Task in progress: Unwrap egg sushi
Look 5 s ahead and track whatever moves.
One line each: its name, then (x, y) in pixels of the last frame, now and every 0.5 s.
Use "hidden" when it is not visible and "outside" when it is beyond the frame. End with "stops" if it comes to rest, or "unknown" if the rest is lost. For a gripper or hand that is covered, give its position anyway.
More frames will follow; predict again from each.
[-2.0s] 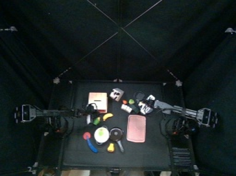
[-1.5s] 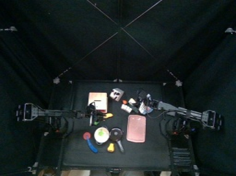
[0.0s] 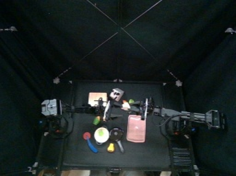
robot's left gripper: (117, 112) (121, 110) (123, 110) (124, 110) (124, 110) (124, 111) (124, 111) (124, 111) (124, 112) (124, 112) (122, 112)

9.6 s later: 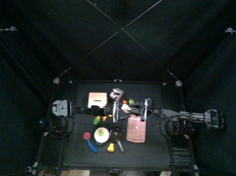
egg sushi: (125, 107) (125, 107) (124, 107) (124, 107) (124, 107) (124, 107) (124, 108) (124, 109) (124, 110) (124, 113) (124, 115)
robot's right gripper: (133, 110) (133, 110) (132, 110) (132, 110) (132, 110) (132, 110) (132, 109) (132, 109) (132, 110) (131, 116) (126, 119)

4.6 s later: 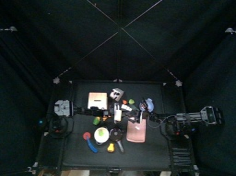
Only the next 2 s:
robot's right gripper: (130, 117) (125, 119) (124, 121) (124, 118) (124, 118)

